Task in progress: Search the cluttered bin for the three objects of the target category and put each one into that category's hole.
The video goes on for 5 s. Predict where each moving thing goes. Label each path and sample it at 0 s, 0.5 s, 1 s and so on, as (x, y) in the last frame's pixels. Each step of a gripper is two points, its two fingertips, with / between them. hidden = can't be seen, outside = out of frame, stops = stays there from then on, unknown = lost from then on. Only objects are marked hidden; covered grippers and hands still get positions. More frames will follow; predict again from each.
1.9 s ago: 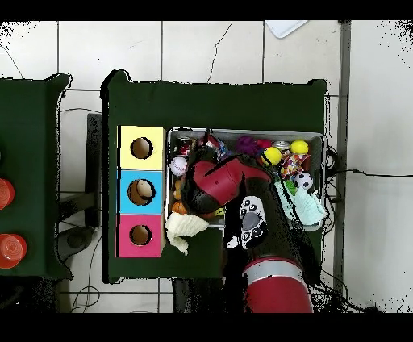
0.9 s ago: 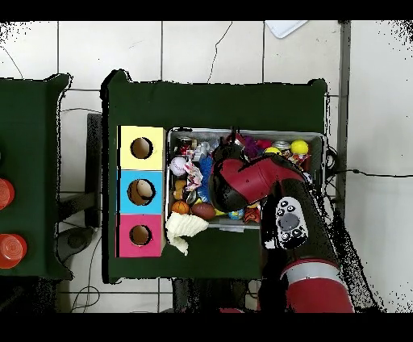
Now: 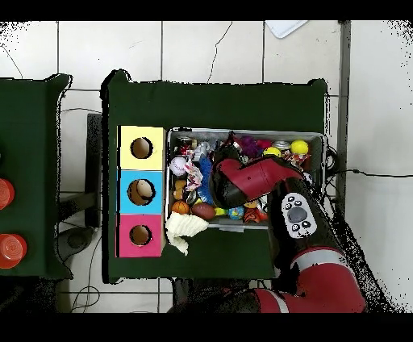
gripper: (223, 140)/(231, 132) (219, 143)/(228, 135) (220, 146)/(230, 139) (218, 149)/(227, 142) (214, 148)/(224, 141) (214, 149)/(223, 142) (212, 151)/(222, 144) (210, 155)/(219, 148) (210, 154)/(219, 147) (211, 153)/(219, 146) (212, 151)/(219, 143)

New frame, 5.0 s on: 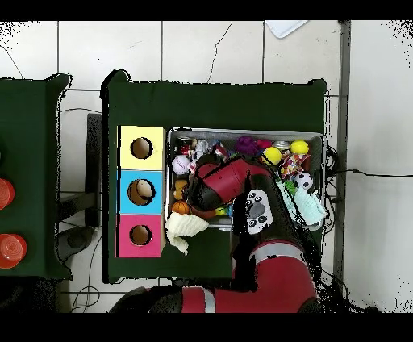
crushed blue and silver can: (214, 146) (214, 146) (214, 146) (219, 147) (229, 146) (229, 147) (204, 157) (165, 175) (139, 185) (130, 183) (131, 182)
gripper: (211, 152)/(219, 144) (213, 147)/(220, 139) (215, 140)/(217, 138) (222, 139)/(225, 137) (238, 140)/(241, 139) (237, 148)/(240, 147) (209, 154)/(212, 153) (172, 171)/(175, 169) (142, 184)/(144, 182) (130, 182)/(132, 180) (133, 181)/(135, 178)

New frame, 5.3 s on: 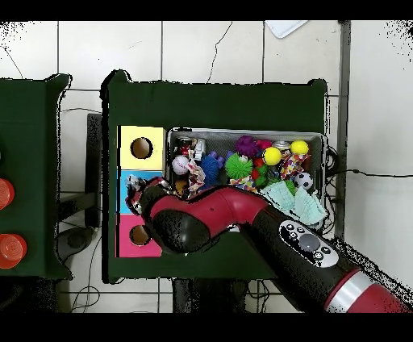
crushed blue and silver can: (134, 181) (137, 188) (137, 188) (141, 190) (146, 190) stops
gripper: (136, 181)/(139, 179) (144, 187)/(147, 185) (136, 187)/(139, 185) (138, 188)/(141, 186) (138, 194)/(148, 186) (139, 193)/(150, 185) (143, 195)/(154, 186) (174, 190)/(186, 182) (191, 187)/(203, 179) (209, 180)/(219, 171) (232, 175)/(244, 168)

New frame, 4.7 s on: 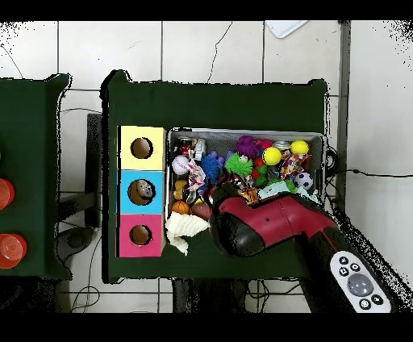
gripper: (214, 177)/(224, 169) (240, 175)/(251, 169) (267, 170)/(279, 164) (274, 161)/(286, 155) (261, 155)/(271, 147) (265, 152)/(275, 144) (279, 150)/(290, 143) (290, 150)/(301, 144) (295, 160)/(306, 154) (295, 171)/(306, 165) (295, 171)/(307, 168)

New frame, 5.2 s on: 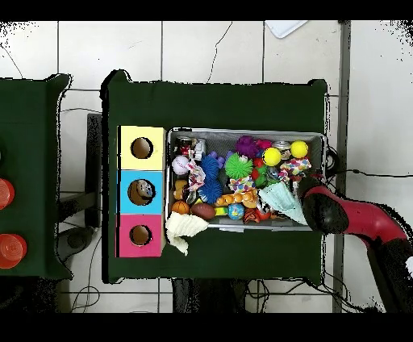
crumpled polka-dot paper: (295, 168) (286, 167) (275, 170) (269, 172) (265, 173) (261, 173) (256, 174) (247, 178) (239, 181) (221, 188) (207, 194)
folded polka-dot paper: (242, 185) (239, 185) (234, 186) (231, 186) (228, 186) (226, 186) (223, 186) (219, 187) (214, 189) (202, 198) (189, 208)
green spiky toy with eyes: (239, 166) (237, 166) (233, 166) (231, 166) (229, 166) (227, 166) (225, 166) (221, 165) (219, 163) (218, 150) (219, 146)
yellow ball: (272, 156) (271, 157) (268, 159) (266, 159) (263, 158) (262, 157) (263, 150) (262, 147) stops
green and red plush toy: (259, 171) (257, 171) (253, 172) (249, 172) (247, 172) (244, 172) (241, 173) (236, 173) stops
gripper: (295, 171)/(306, 170) (282, 167)/(293, 167) (273, 167)/(279, 167) (269, 168)/(269, 168) (265, 169)/(265, 169) (262, 170)/(262, 170) (254, 172)/(254, 172) (246, 176)/(246, 176) (241, 178)/(241, 178) (220, 187)/(220, 187) (206, 196)/(206, 196)

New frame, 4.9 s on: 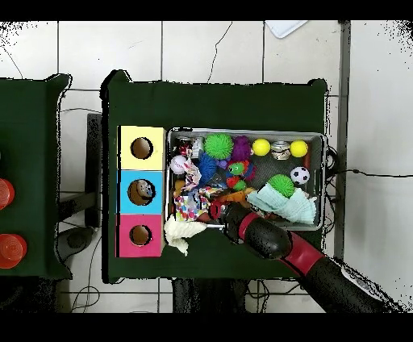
crumpled polka-dot paper: (208, 194) (204, 196) (201, 194) (198, 189) (196, 187) (196, 187) (190, 190) (182, 197) stops
folded polka-dot paper: (190, 207) (187, 210) (185, 209) (182, 206) (180, 205) (180, 205) (179, 206) (191, 204) stops
gripper: (208, 195)/(208, 195) (204, 198)/(204, 198) (203, 196)/(203, 196) (199, 189)/(199, 189) (197, 188)/(197, 188) (197, 188)/(197, 188) (192, 192)/(192, 192) (180, 200)/(180, 200) (180, 202)/(180, 202) (179, 202)/(179, 202) (178, 198)/(178, 198)

